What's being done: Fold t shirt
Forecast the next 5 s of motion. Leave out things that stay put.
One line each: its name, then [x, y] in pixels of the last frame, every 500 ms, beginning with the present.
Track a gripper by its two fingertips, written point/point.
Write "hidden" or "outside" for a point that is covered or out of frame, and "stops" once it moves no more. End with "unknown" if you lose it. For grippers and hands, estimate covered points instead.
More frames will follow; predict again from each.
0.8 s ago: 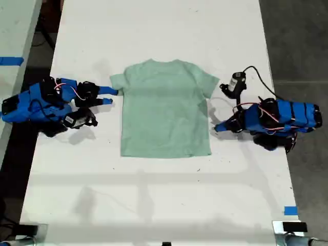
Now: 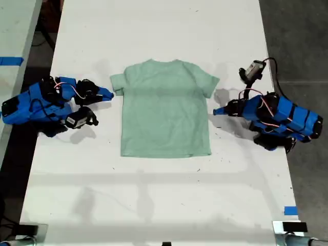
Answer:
robot's right gripper: [220, 113]/[217, 112] [225, 88]/[215, 83] [221, 76]/[210, 72] [220, 76]/[218, 76] [212, 65]/[211, 65] [181, 74]/[179, 74] [177, 76]/[168, 75] [213, 111]/[212, 110] [220, 119]/[220, 119] stops

